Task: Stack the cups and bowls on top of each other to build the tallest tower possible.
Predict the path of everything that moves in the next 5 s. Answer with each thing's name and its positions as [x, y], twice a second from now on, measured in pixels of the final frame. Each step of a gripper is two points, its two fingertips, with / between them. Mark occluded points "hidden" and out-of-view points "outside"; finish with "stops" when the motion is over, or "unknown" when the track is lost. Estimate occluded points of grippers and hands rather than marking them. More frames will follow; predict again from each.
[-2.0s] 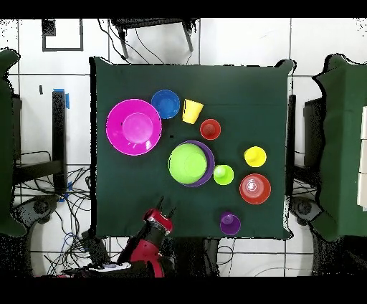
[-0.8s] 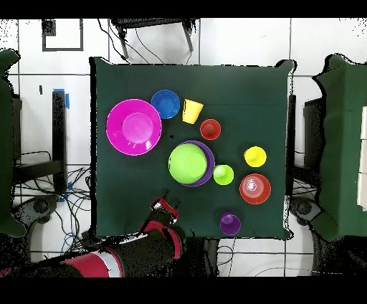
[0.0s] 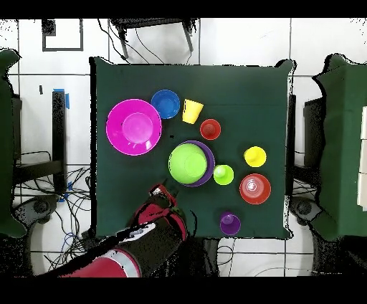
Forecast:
large pink bowl: [134, 127] [134, 127] [134, 127] [134, 127] [134, 127] [132, 124] [131, 124] stops
gripper: [169, 181]/[176, 188] [166, 174]/[172, 182] [162, 164]/[168, 172] [159, 159]/[165, 167] [155, 155]/[161, 163] [150, 151]/[157, 159] [149, 150]/[155, 158] [146, 147]/[152, 156] [148, 145]/[154, 154] [147, 141]/[153, 151] [150, 144]/[156, 153]

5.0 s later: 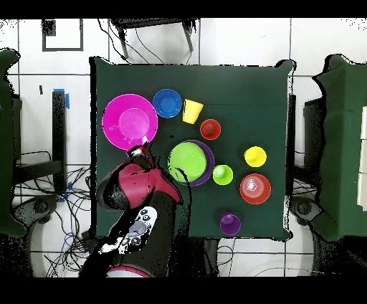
gripper: [150, 144]/[156, 153] [148, 153]/[154, 162] [147, 159]/[153, 168] [148, 158]/[155, 166] [149, 147]/[155, 156] [148, 143]/[155, 152] [146, 141]/[153, 150] [144, 141]/[150, 149] [147, 142]/[147, 142] [148, 141]/[148, 141] [146, 136]/[153, 145]

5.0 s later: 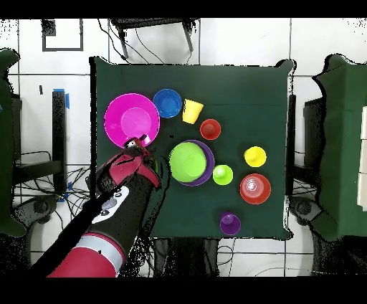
gripper: [146, 136]/[153, 145] [148, 136]/[155, 145] [151, 135]/[158, 143] [151, 133]/[157, 142] [148, 129]/[154, 138] [150, 132]/[150, 132] [149, 131]/[151, 133] [144, 129]/[151, 138] [143, 131]/[150, 140] [148, 137]/[154, 145] [153, 142]/[155, 145]

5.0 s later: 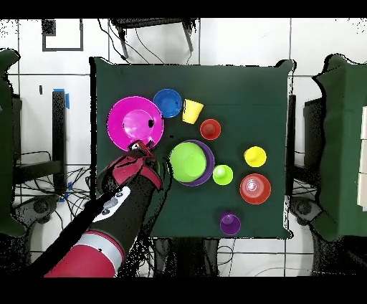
gripper: [153, 142]/[155, 145] [154, 139]/[154, 139] [151, 134]/[157, 143] [153, 134]/[160, 142] [154, 132]/[160, 141] [155, 129]/[159, 135] [156, 131]/[156, 131] [154, 129]/[158, 135] [152, 128]/[159, 136] [151, 130]/[158, 138] [154, 136]/[161, 144]

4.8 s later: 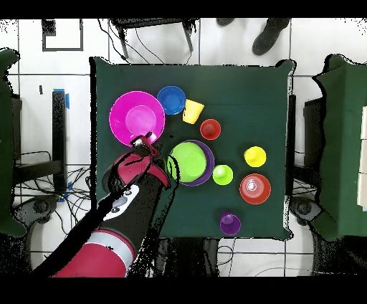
gripper: [152, 134]/[159, 142] [156, 138]/[162, 146] [156, 138]/[163, 146] [156, 137]/[162, 146] [156, 132]/[162, 140] [158, 132]/[158, 132] [156, 132]/[159, 136] [153, 132]/[160, 140] [154, 136]/[161, 144] [155, 139]/[162, 147] [159, 141]/[160, 141]

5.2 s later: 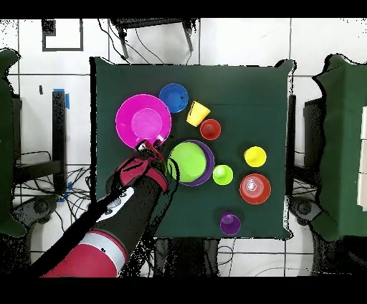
large pink bowl: [143, 122] [144, 121] [143, 116] [137, 119] [137, 127] [160, 137] [184, 138] [210, 128] [248, 109] [283, 94] [306, 85]
gripper: [161, 141]/[161, 142] [161, 141]/[162, 141] [161, 134]/[161, 134] [156, 136]/[156, 136] [158, 138]/[158, 138] [177, 146]/[177, 146] [204, 152]/[204, 152] [230, 144]/[230, 144] [260, 118]/[260, 118] [296, 97]/[296, 97] [312, 99]/[312, 99]

